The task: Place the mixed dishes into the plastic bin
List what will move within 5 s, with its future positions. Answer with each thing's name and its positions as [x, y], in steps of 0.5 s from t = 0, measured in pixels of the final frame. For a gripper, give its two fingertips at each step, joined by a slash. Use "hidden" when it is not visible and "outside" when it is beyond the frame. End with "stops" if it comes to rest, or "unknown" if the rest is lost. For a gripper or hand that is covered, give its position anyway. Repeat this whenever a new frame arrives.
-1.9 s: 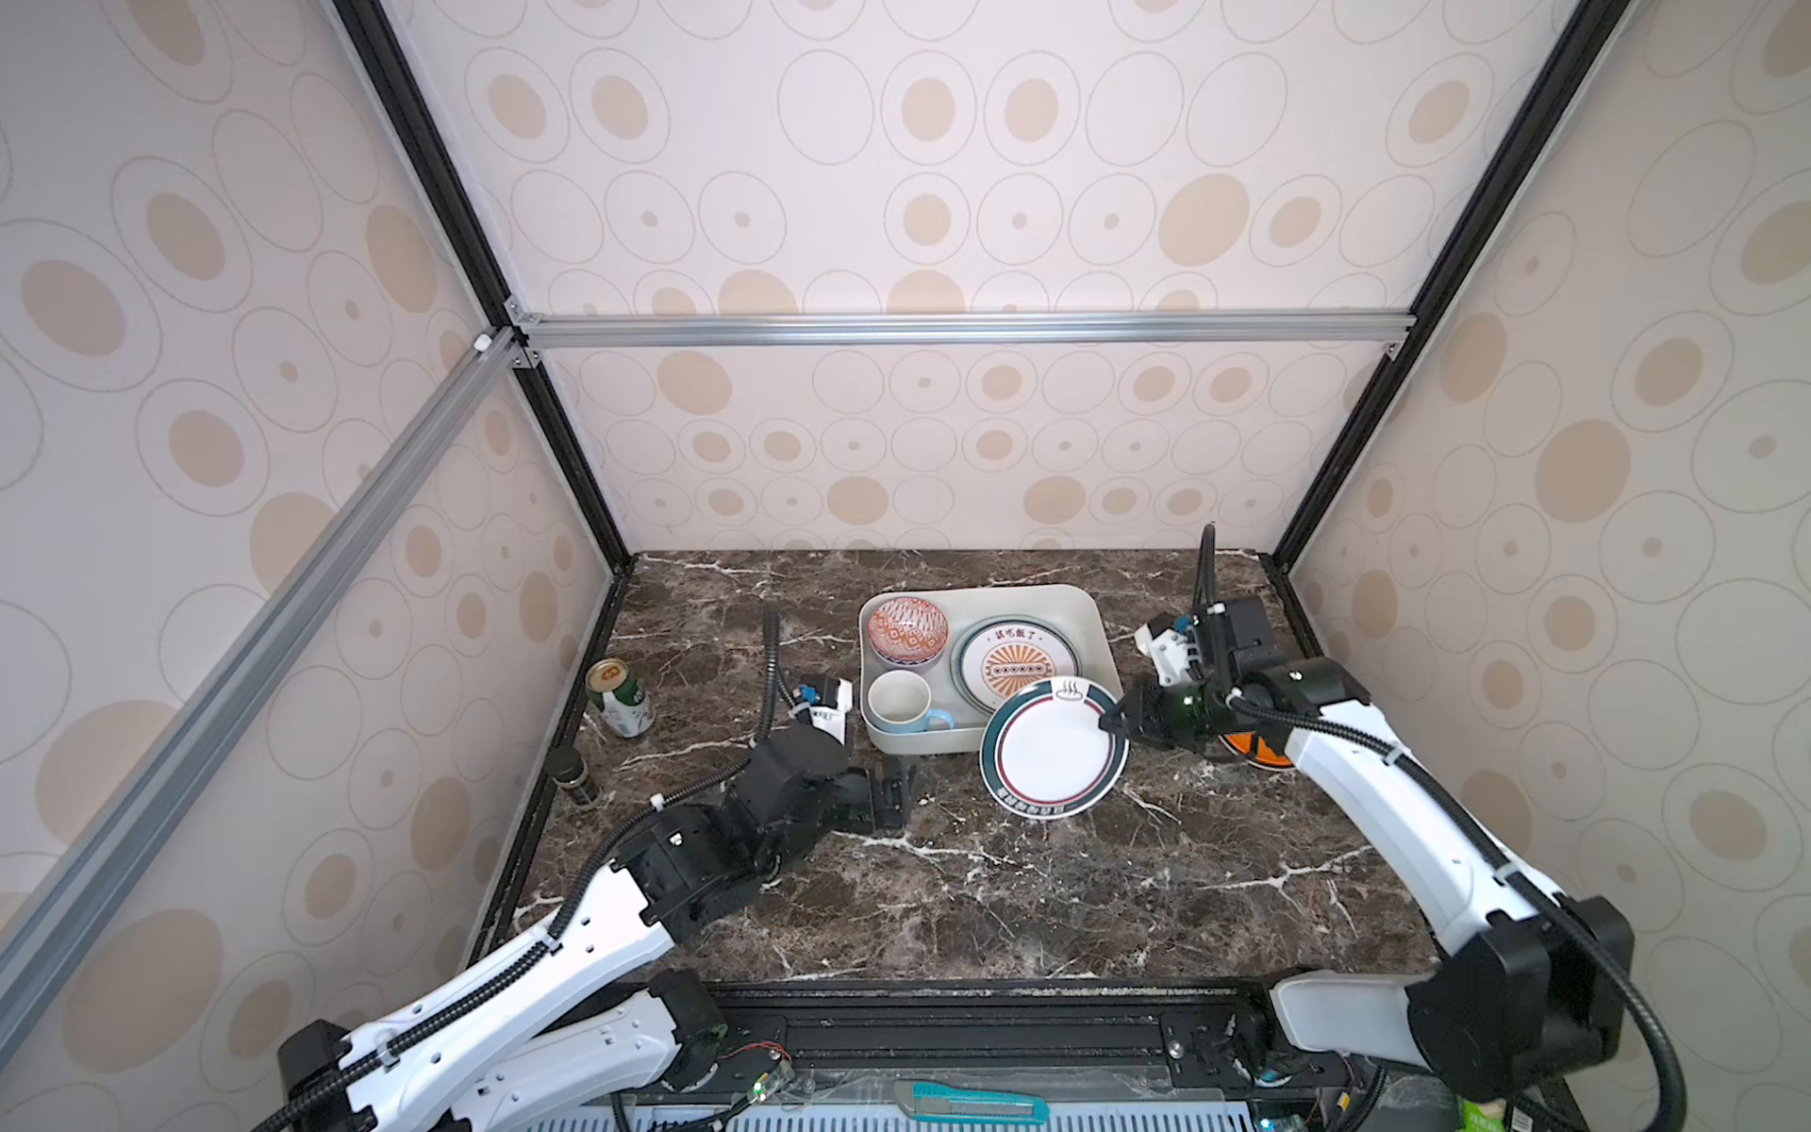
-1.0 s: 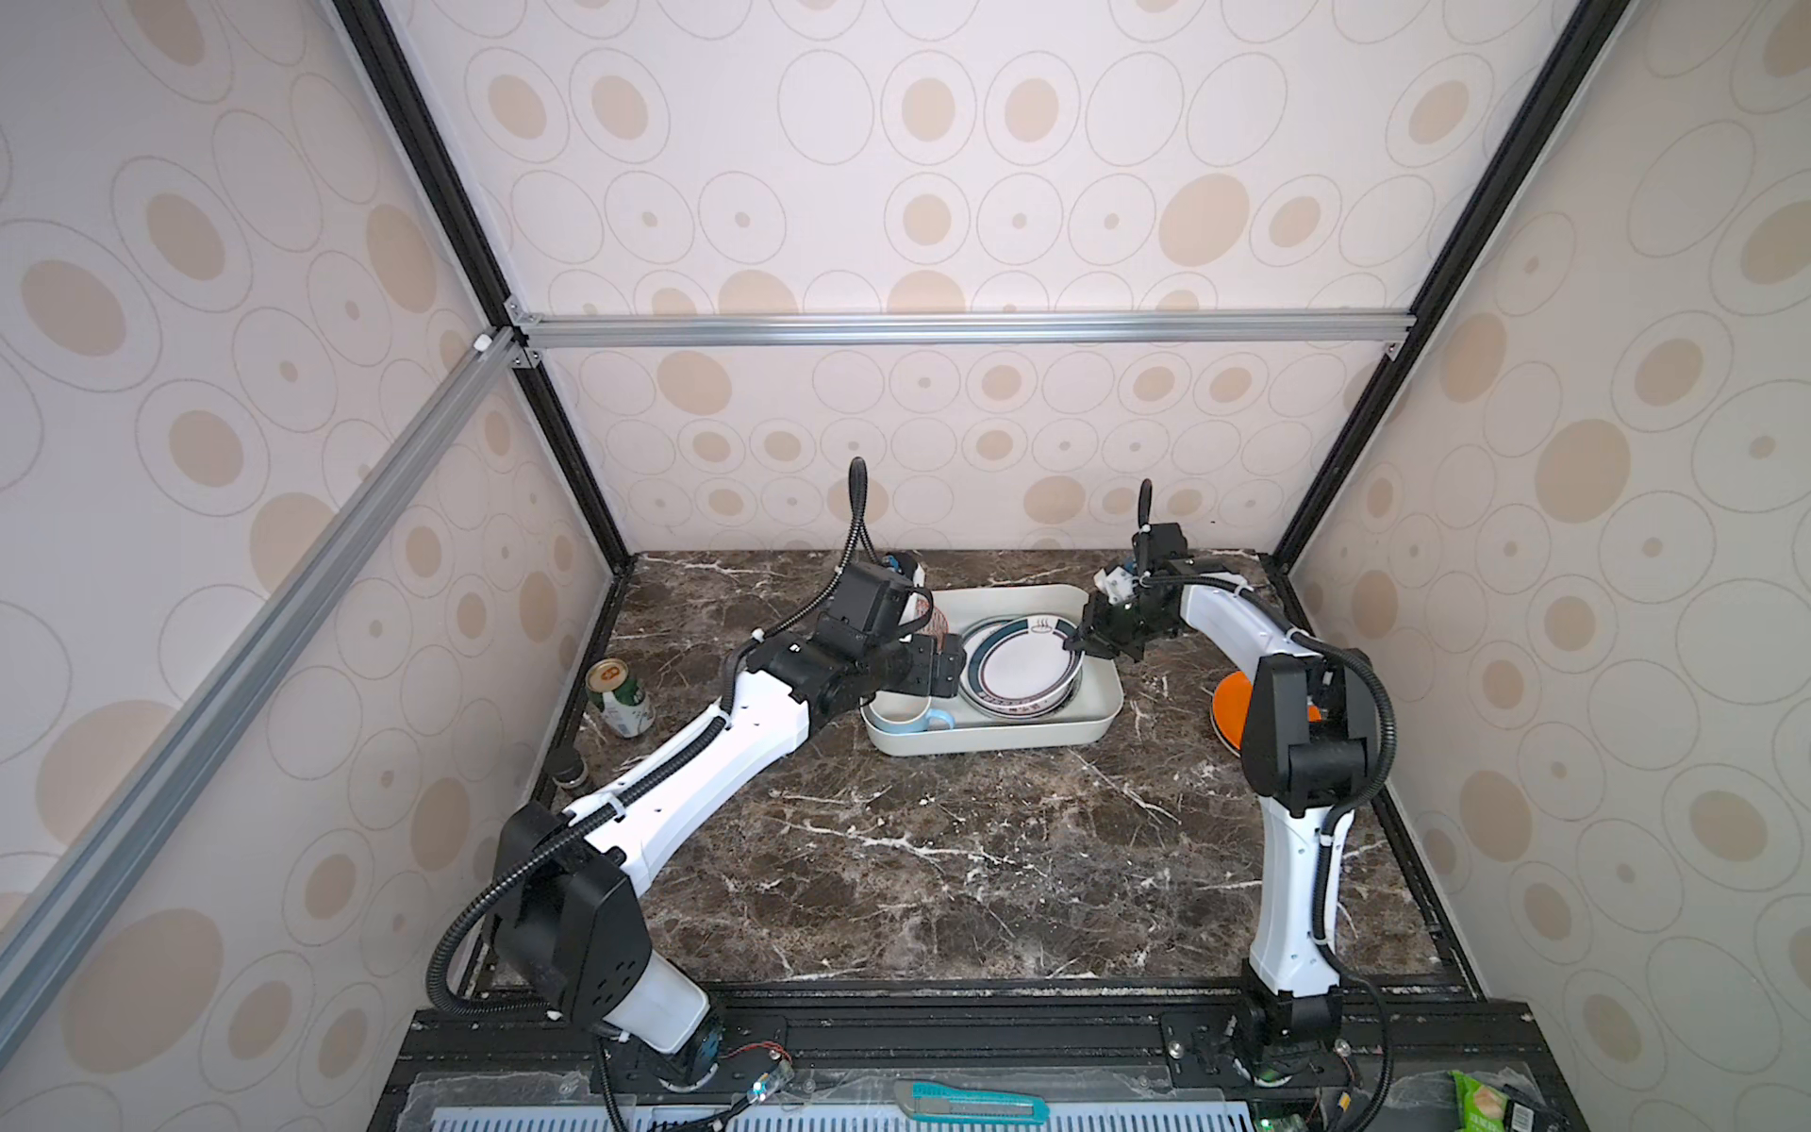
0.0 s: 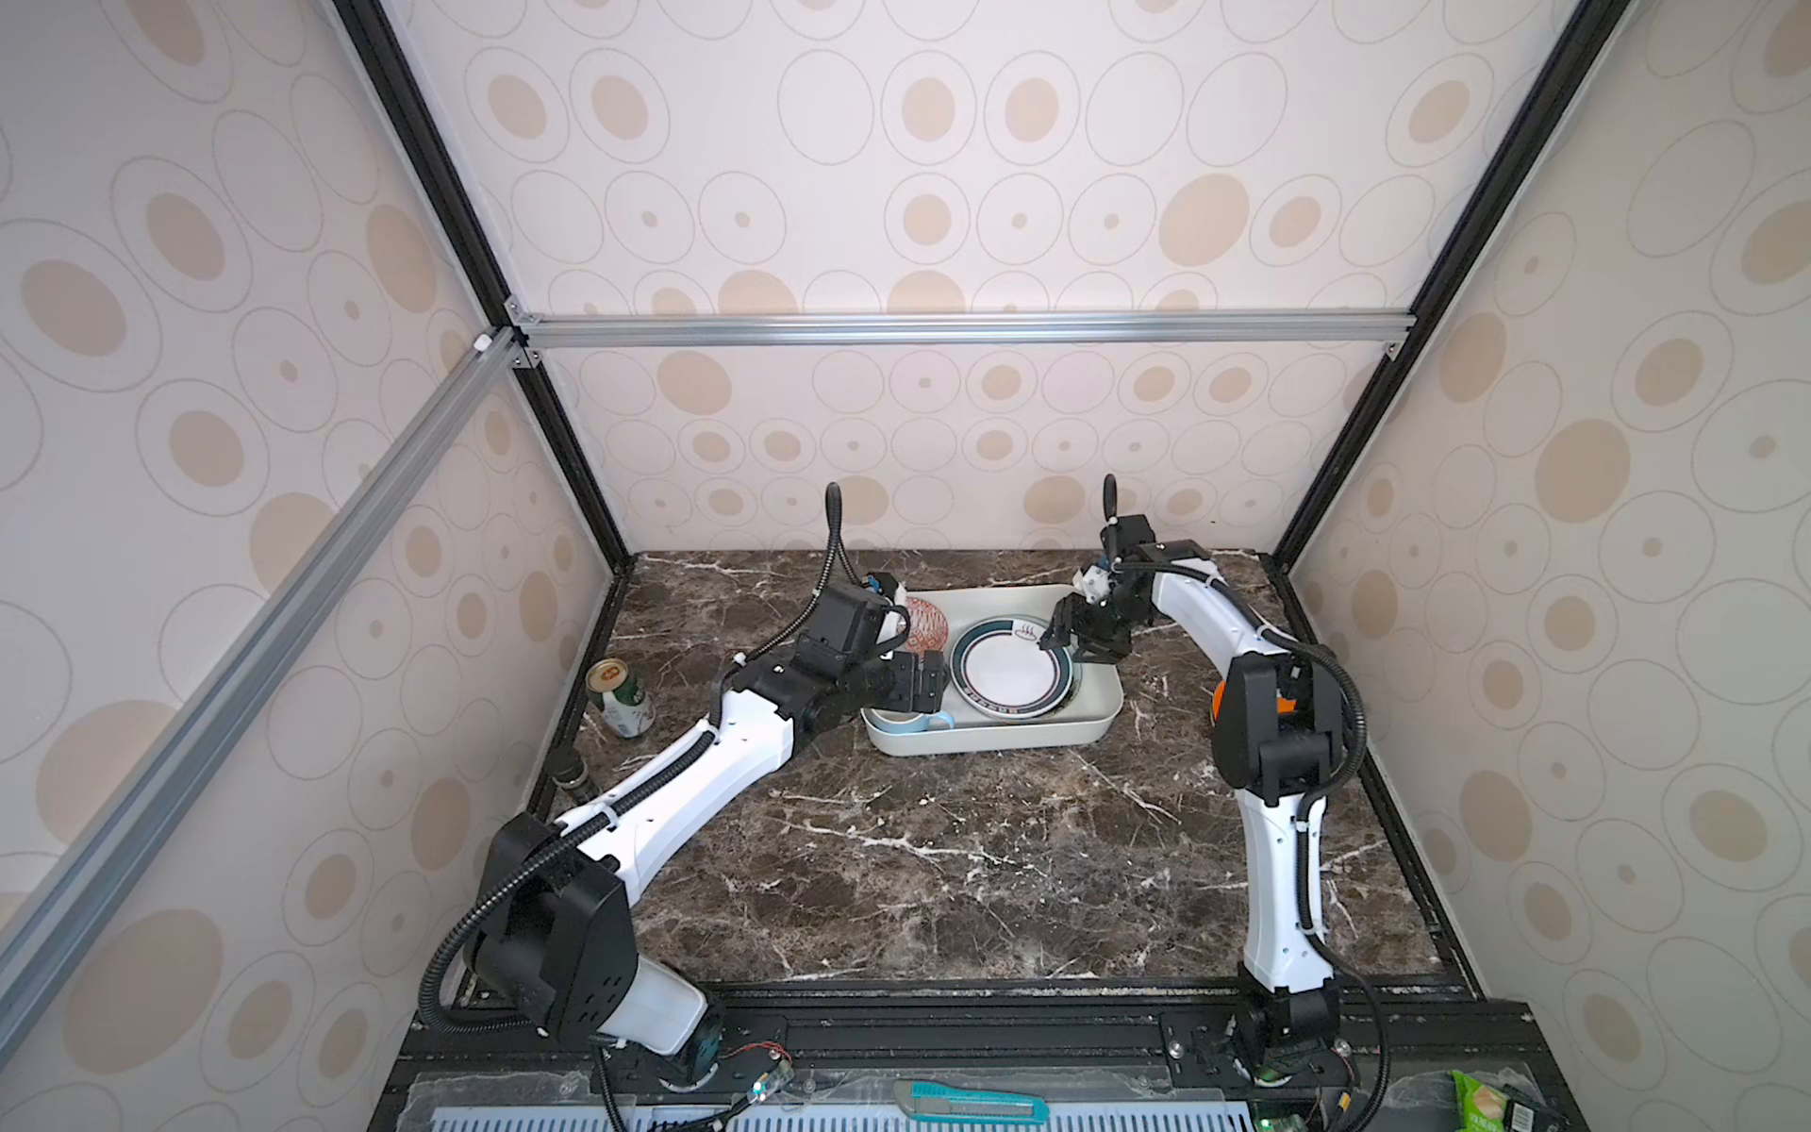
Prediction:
orange plate: [1265, 716] [1265, 716] [1265, 716] [1265, 716] [1265, 716] [1262, 719] [1231, 739] [1192, 760] [1153, 782] [1126, 795] [1118, 790]
cream floral plate: hidden [1265, 722] [1265, 722] [1265, 722] [1265, 722] [1262, 724] [1231, 744] [1193, 767] [1155, 790] [1132, 804] [1132, 804]
robot's left gripper: [878, 667]/[947, 674] [907, 686]/[975, 700] [1001, 723]/[1068, 751] [1056, 694]/[1121, 722] [1054, 702]/[1119, 732] [1036, 710]/[1100, 741] [1006, 723]/[1071, 755] [956, 741]/[1025, 771] [907, 771]/[976, 798] [899, 789]/[966, 815] [924, 816]/[990, 841]
robot's right gripper: [1042, 642]/[1072, 654] [1139, 634]/[1175, 647] [1236, 645]/[1281, 669] [1279, 639]/[1320, 667] [1276, 654]/[1314, 683] [1267, 664]/[1303, 694] [1242, 688]/[1277, 719] [1191, 703]/[1229, 730] [1161, 749]/[1202, 773] [1138, 783]/[1182, 805] [1126, 796]/[1171, 816]

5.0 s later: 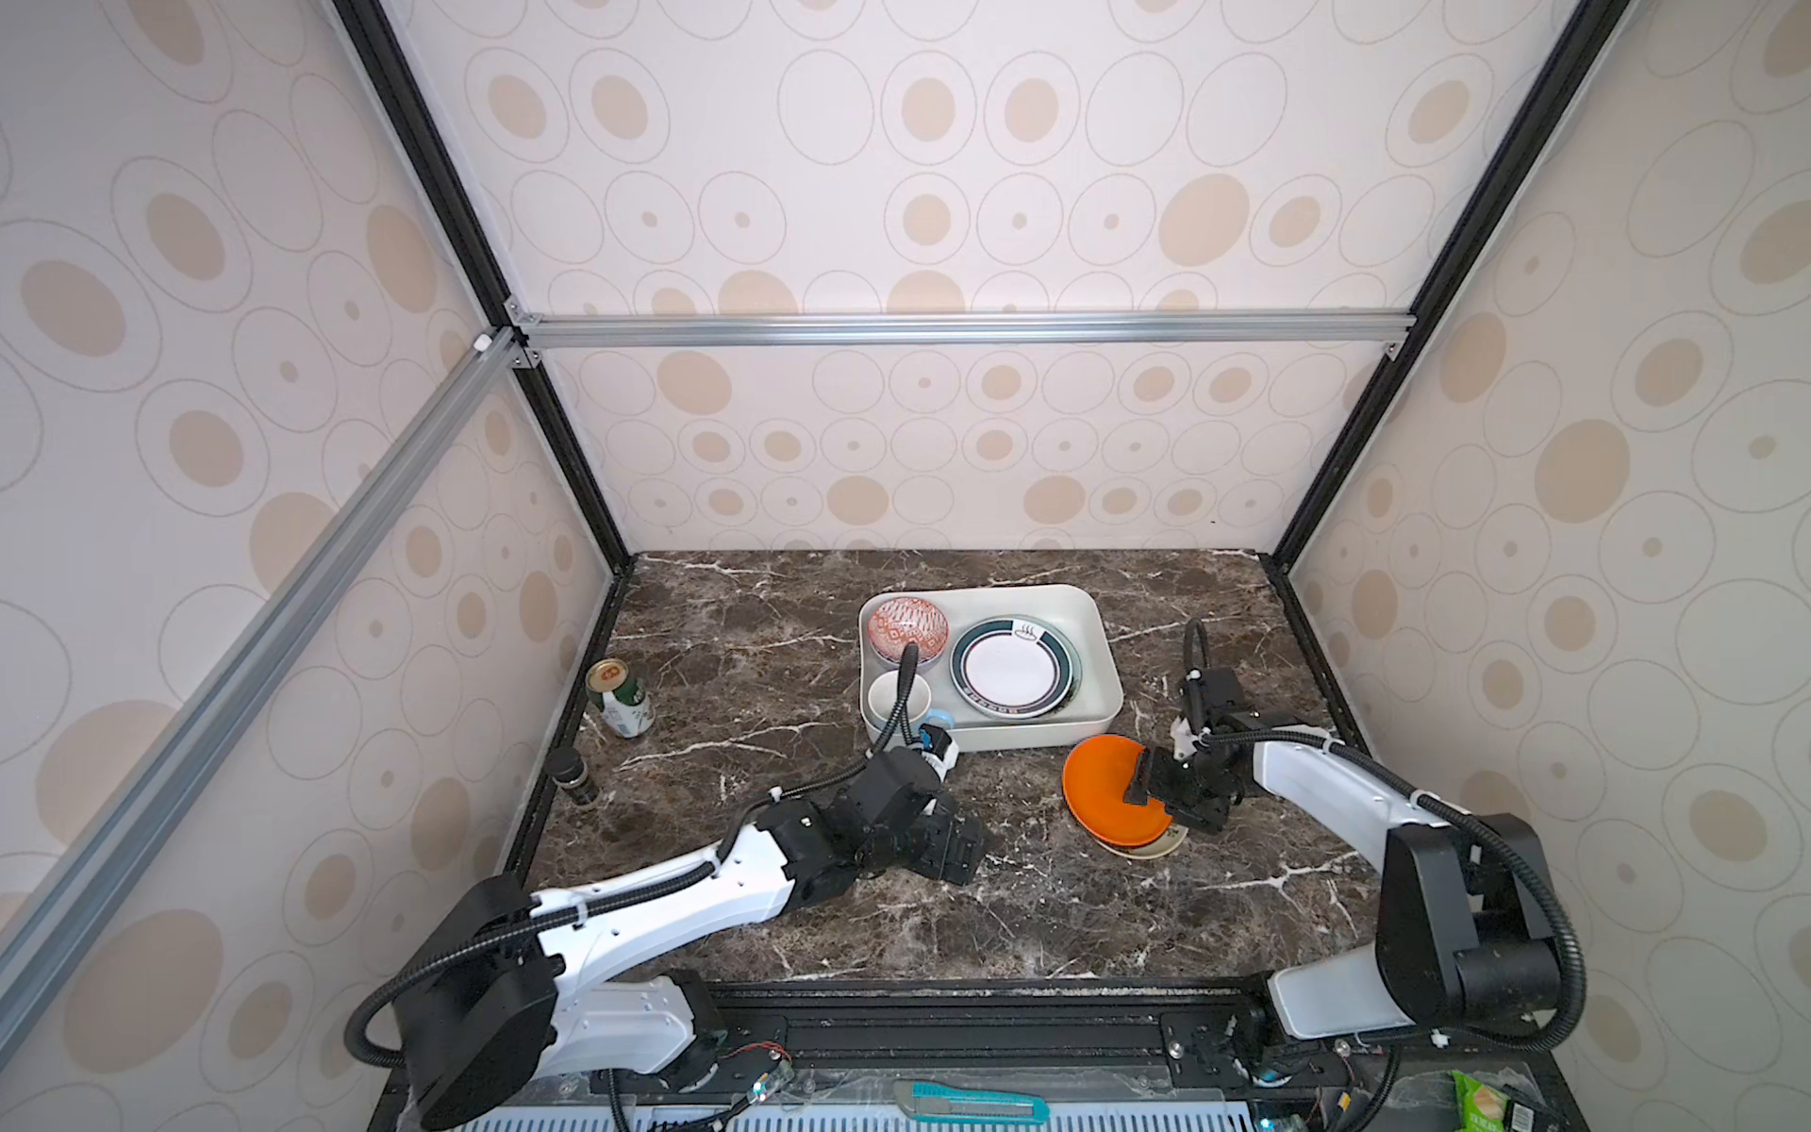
robot's left gripper: [925, 816]/[990, 841] [1024, 767]/[1062, 782] [1053, 785]/[1068, 791] [1071, 786]/[1074, 787] [1073, 790]/[1075, 791] [1076, 783]/[1078, 784] [1081, 784]/[1083, 785] [1085, 788]/[1087, 789] [1092, 792]/[1094, 793] [1087, 788]/[1090, 789] [1068, 773]/[1088, 781]
robot's right gripper: [1126, 796]/[1171, 816] [1144, 790]/[1187, 809] [1163, 783]/[1204, 804] [1161, 785]/[1201, 805] [1167, 791]/[1194, 805] [1167, 793]/[1199, 809] [1170, 792]/[1206, 809] [1172, 791]/[1209, 810] [1178, 798]/[1201, 810] [1189, 790]/[1194, 792] [1195, 794]/[1196, 795]

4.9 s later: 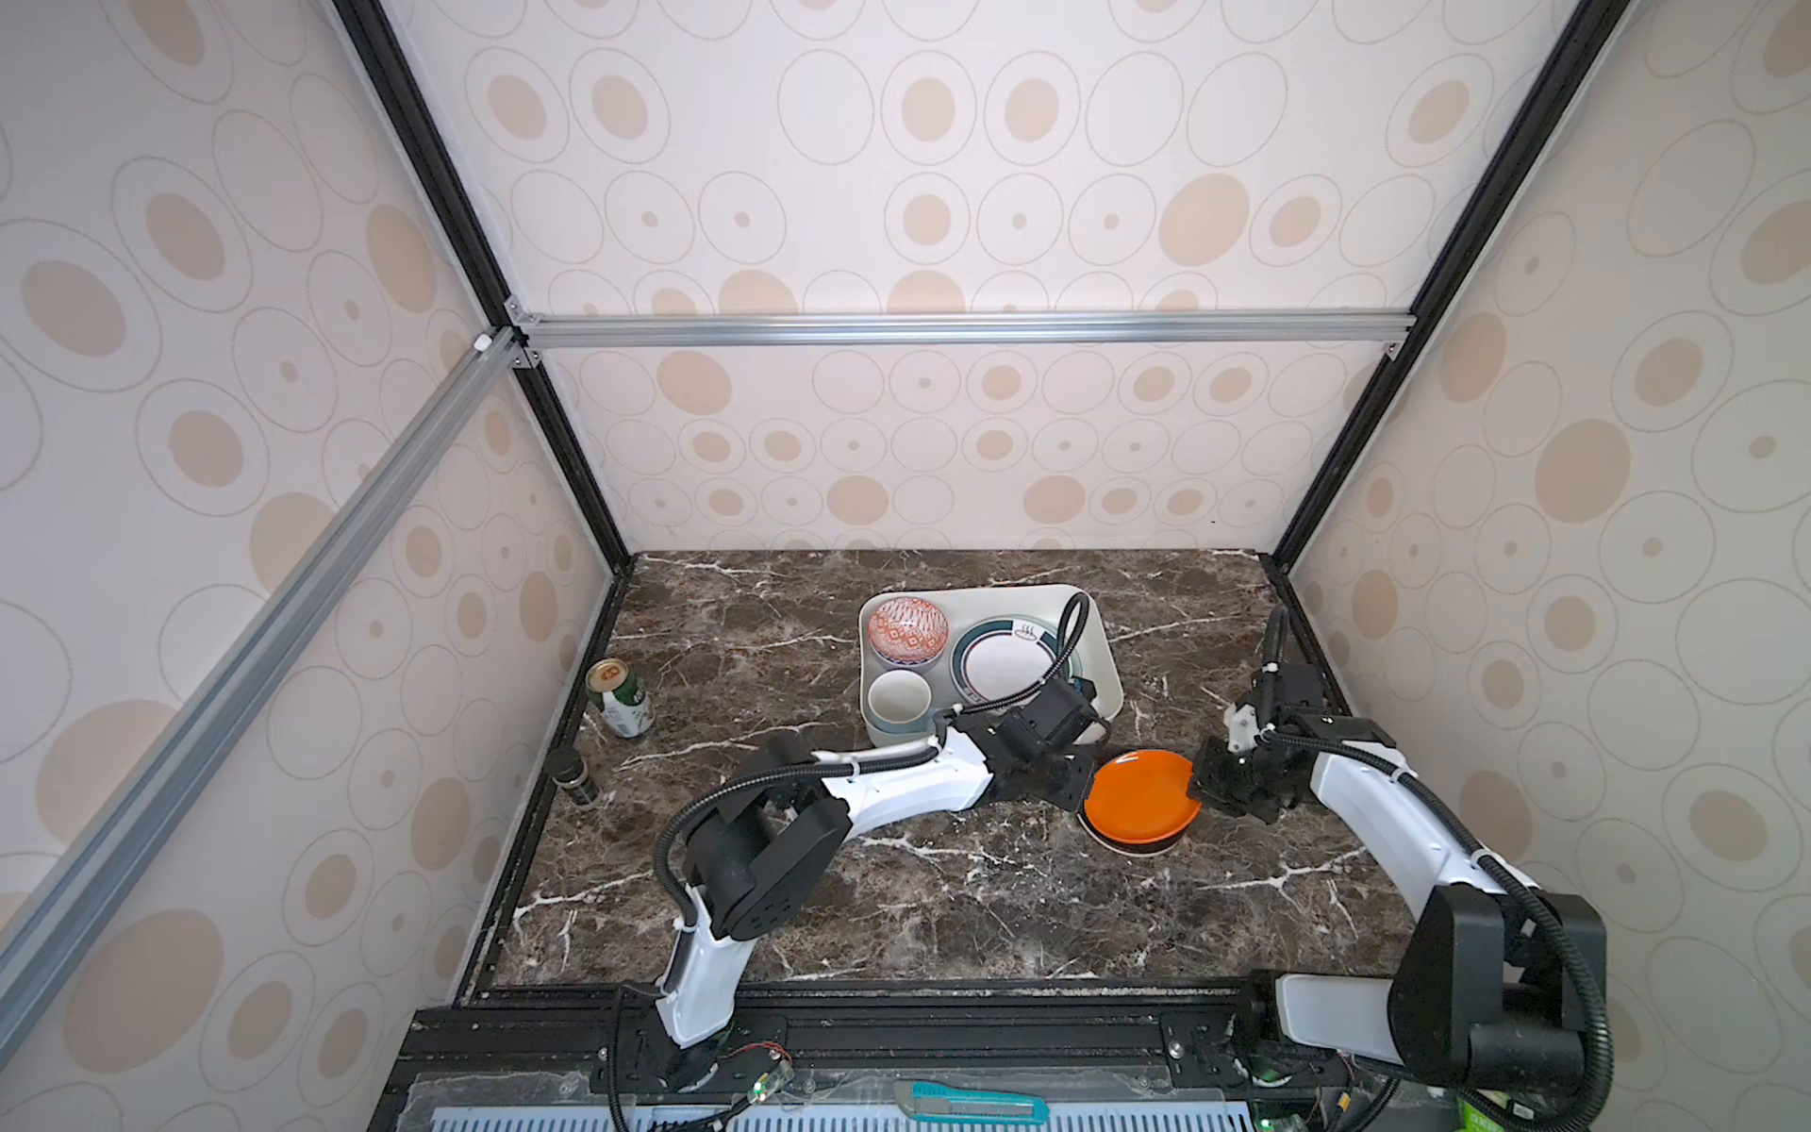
orange plate: [1143, 795] [1154, 781] [1161, 758] [1145, 724] [1085, 675] [1041, 646] [1020, 647] [1010, 660] stops
robot's left gripper: [1074, 777]/[1089, 784] [1016, 750]/[1085, 781] [938, 752]/[1012, 781] [878, 753]/[955, 776] [835, 728]/[910, 736] [835, 712]/[906, 718] [840, 708]/[910, 714] [842, 717]/[910, 723] [869, 747]/[937, 756] [991, 832]/[1061, 867] [1022, 820]/[1094, 855]
robot's right gripper: [1193, 791]/[1195, 792] [1206, 786]/[1208, 787] [1219, 756]/[1221, 757] [1196, 717]/[1198, 718] [1133, 661]/[1135, 662] [1079, 629]/[1080, 629] [1059, 632]/[1062, 633] [1043, 660]/[1062, 664] [1065, 646]/[1094, 651] [1114, 720]/[1150, 724] [1144, 746]/[1182, 755]

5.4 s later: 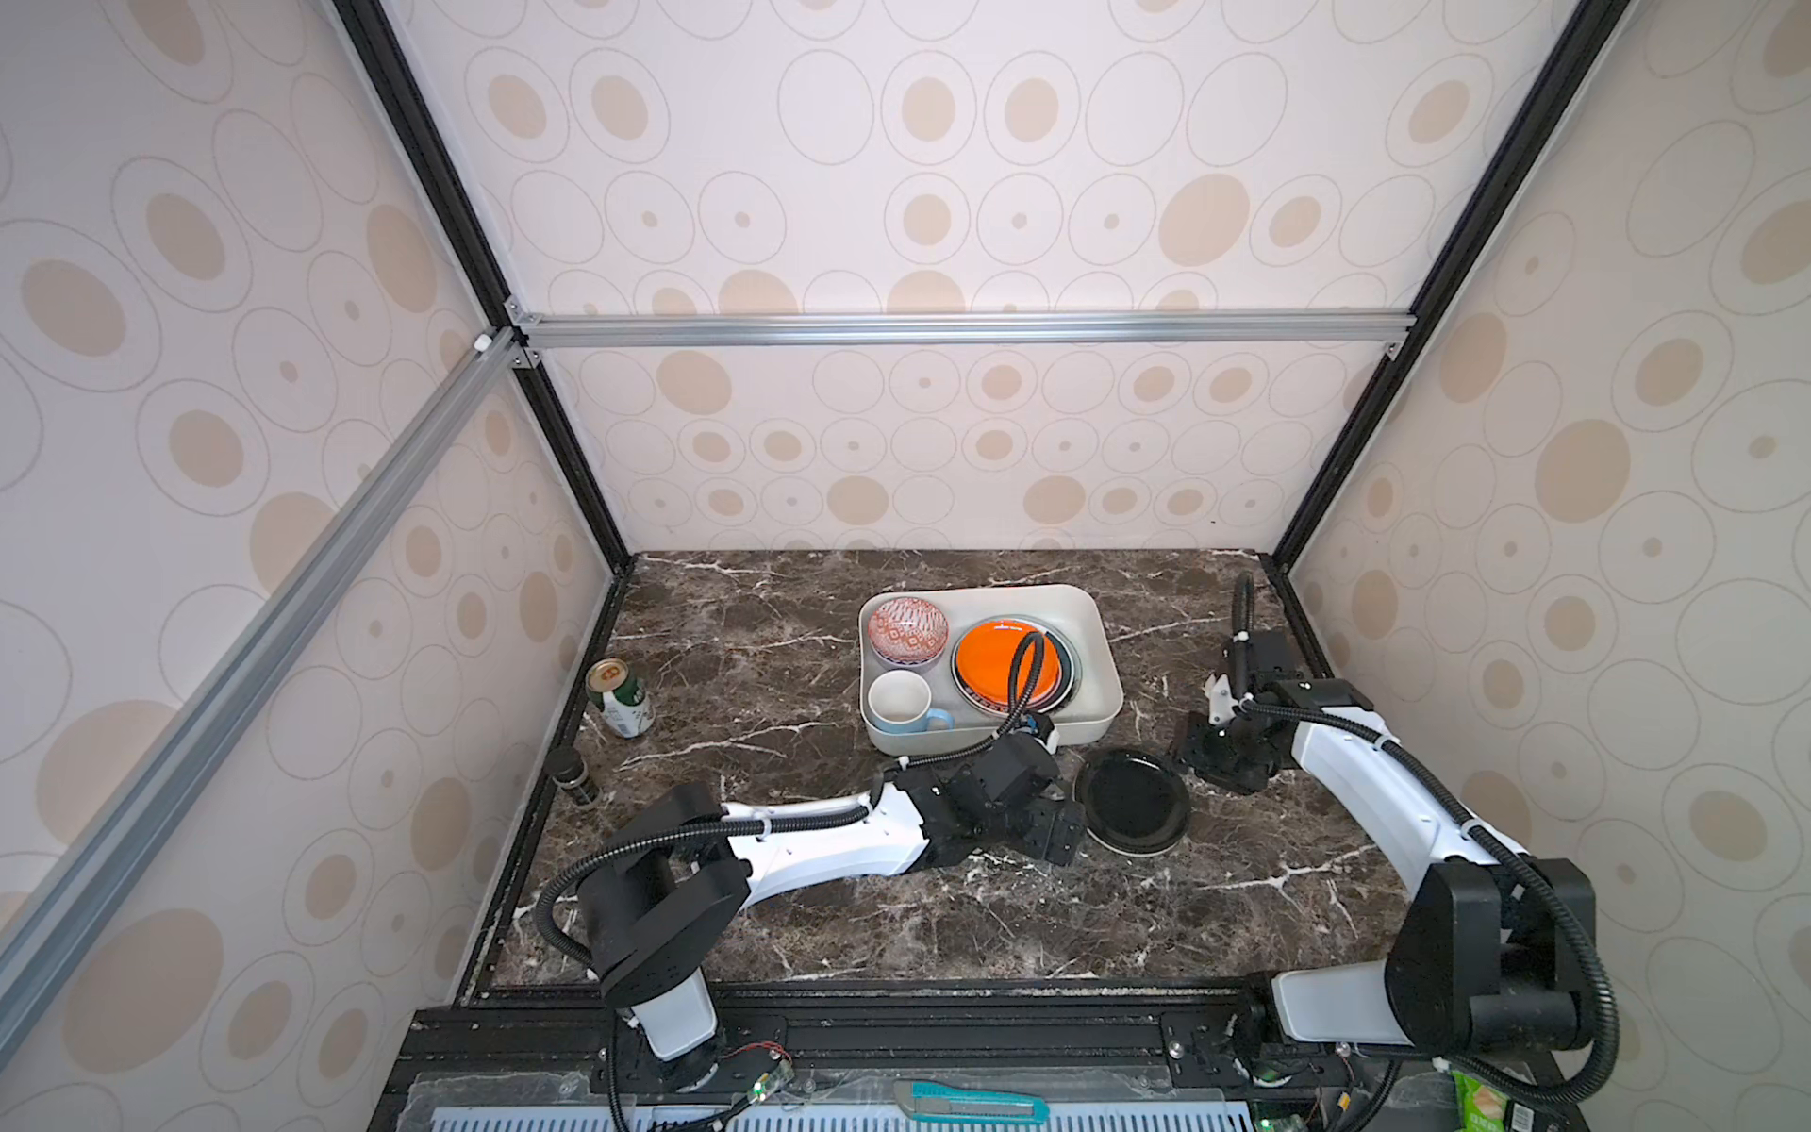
black plate: [1132, 801] [1132, 801] [1132, 801] [1132, 801] [1140, 804] [1146, 807] [1146, 808] [1138, 810] [1114, 816] stops
robot's left gripper: [1015, 800]/[1084, 827] [1039, 804]/[1078, 819] [1077, 784]/[1100, 793] [1070, 792]/[1088, 799] [1085, 792]/[1089, 793] [1092, 790]/[1094, 791] [1095, 786]/[1096, 786] [1092, 780]/[1094, 780] [1056, 798]/[1057, 799] [1046, 810]/[1048, 811] [1049, 825]/[1051, 825]
robot's right gripper: [1166, 759]/[1203, 773] [1166, 767]/[1201, 781] [1175, 769]/[1210, 784] [1178, 769]/[1212, 785] [1177, 776]/[1212, 792] [1177, 796]/[1210, 812] [1191, 802]/[1208, 810] [1185, 811]/[1198, 818] [1145, 813]/[1163, 820] stops

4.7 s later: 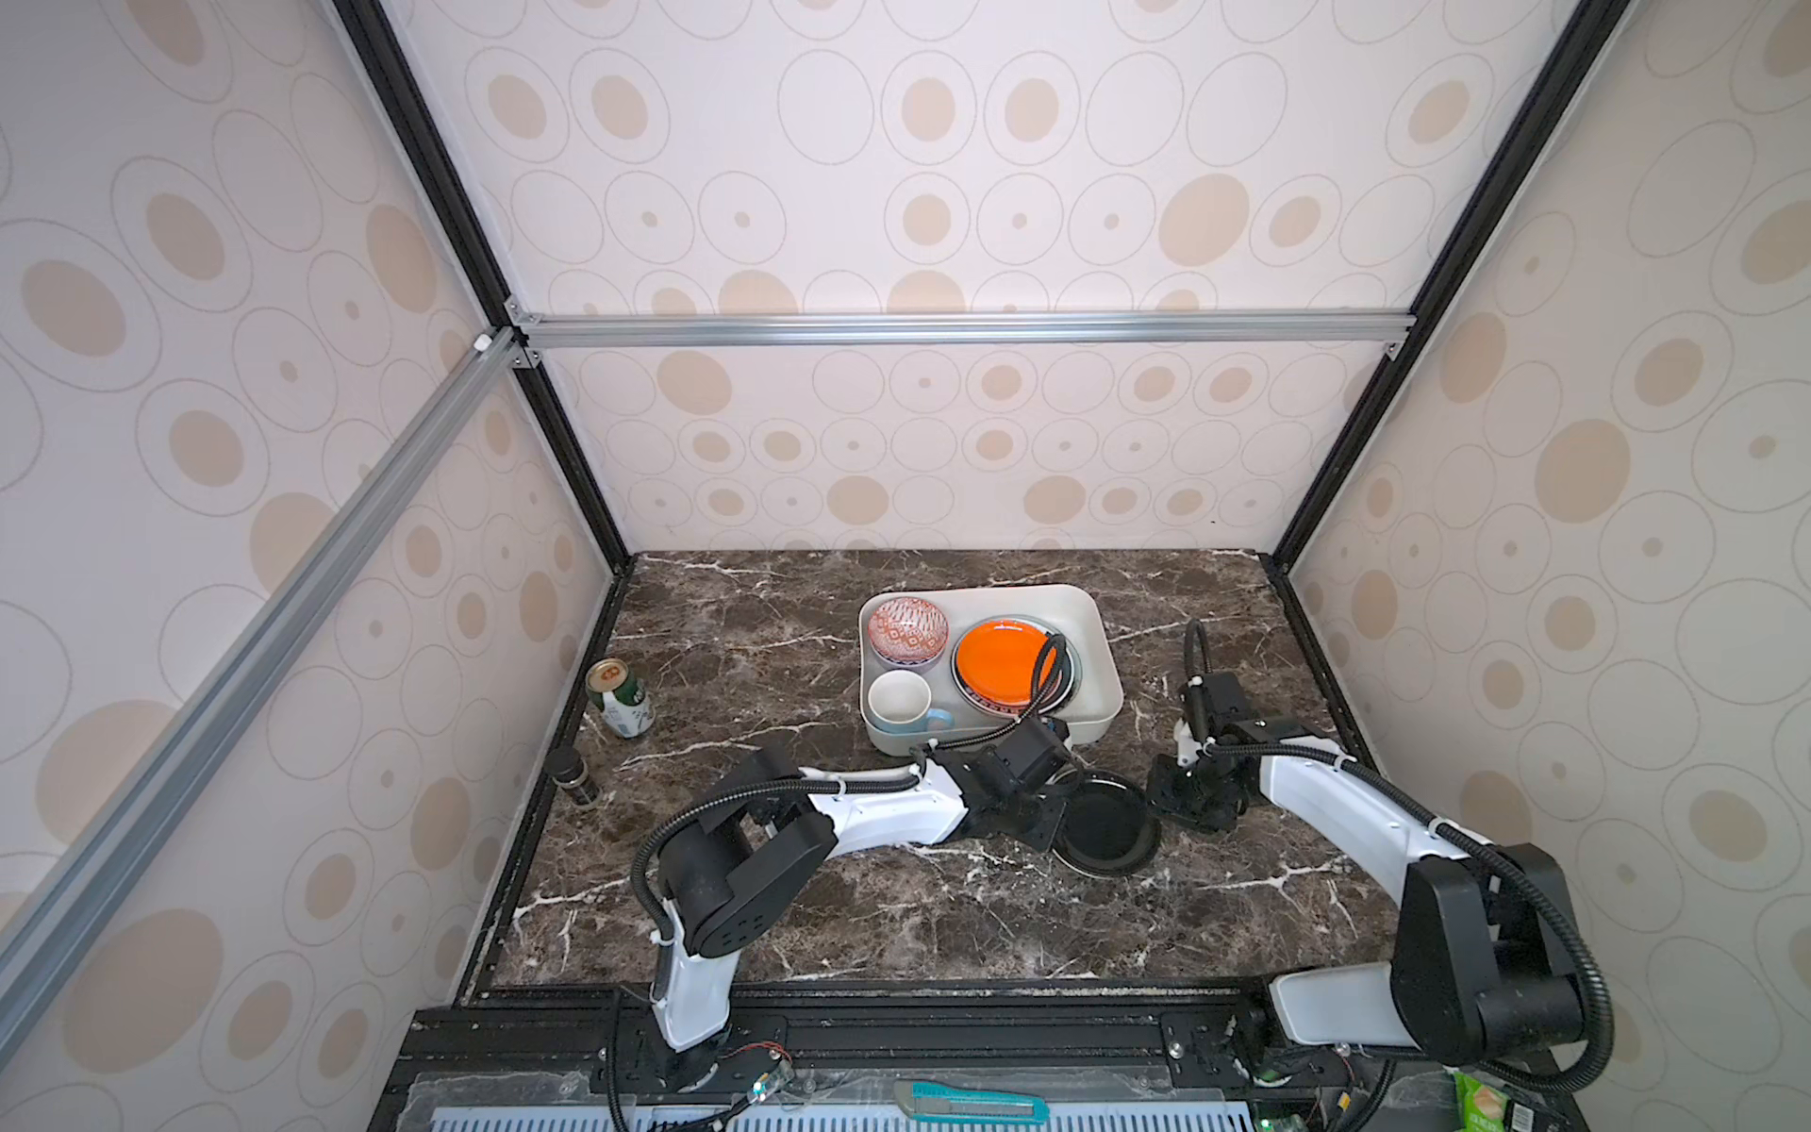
black plate: [1101, 821] [1104, 821] [1115, 815] [1115, 809] [1122, 807] [1131, 781] [1121, 724] [1053, 645] [1005, 637] [1006, 655] [1005, 657]
robot's left gripper: [1051, 819]/[1052, 820] [1050, 827]/[1051, 828] [1058, 827]/[1060, 828] [1060, 822]/[1062, 823] [1031, 795]/[1080, 817] [986, 755]/[1058, 784] [882, 725]/[957, 741] [828, 715]/[899, 718] [825, 713]/[893, 713] [829, 716]/[895, 717] [842, 717]/[907, 721]
robot's right gripper: [1144, 806]/[1168, 815] [1141, 804]/[1172, 815] [1142, 805]/[1171, 815] [1160, 803]/[1165, 805] [1171, 803]/[1173, 804] [1186, 781]/[1188, 781] [1171, 718]/[1173, 718] [1096, 634]/[1098, 635] [1045, 623]/[1047, 624] [1039, 644]/[1065, 651] [1051, 650]/[1080, 656]

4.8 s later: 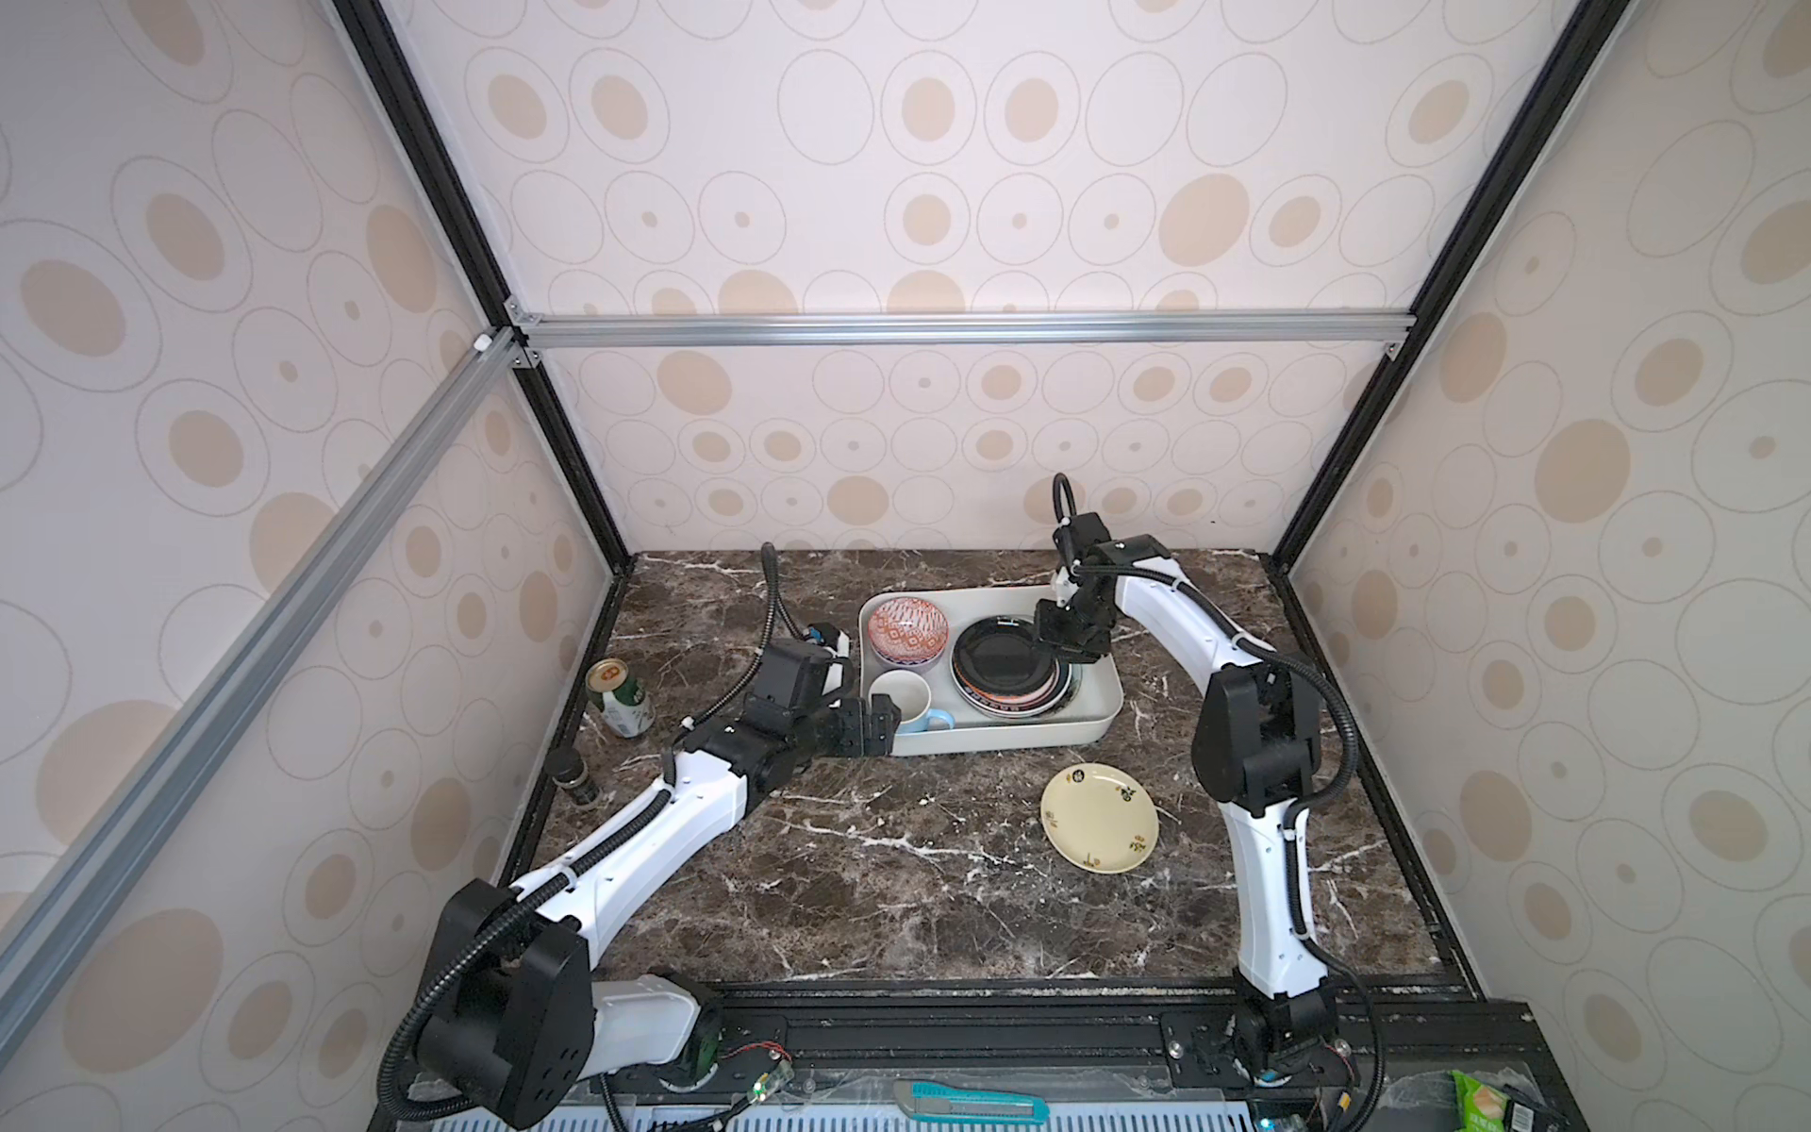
cream floral plate: [1098, 818] [1098, 818] [1098, 818] [1101, 818] [1109, 821] [1112, 838] [1112, 829] [1126, 812] [1101, 719] [1038, 658] [1006, 634]
robot's left gripper: [831, 714]/[897, 716] [922, 762]/[975, 779] [989, 837]/[1010, 845] [1041, 805]/[1054, 809] [1049, 814]/[1054, 816] [1060, 813]/[1062, 814] [1032, 809]/[1068, 824] [982, 774]/[1043, 797] [861, 720]/[933, 725] [826, 706]/[896, 705] [819, 702]/[886, 699]
robot's right gripper: [1032, 650]/[1059, 656] [1102, 702]/[1135, 708] [1140, 810]/[1172, 819] [1149, 809]/[1177, 822] [1144, 806]/[1171, 819] [1144, 813]/[1155, 818] [1150, 808]/[1153, 810] [1169, 787]/[1172, 789] [1144, 696]/[1147, 697] [1076, 612]/[1079, 613] [1036, 597]/[1039, 598]

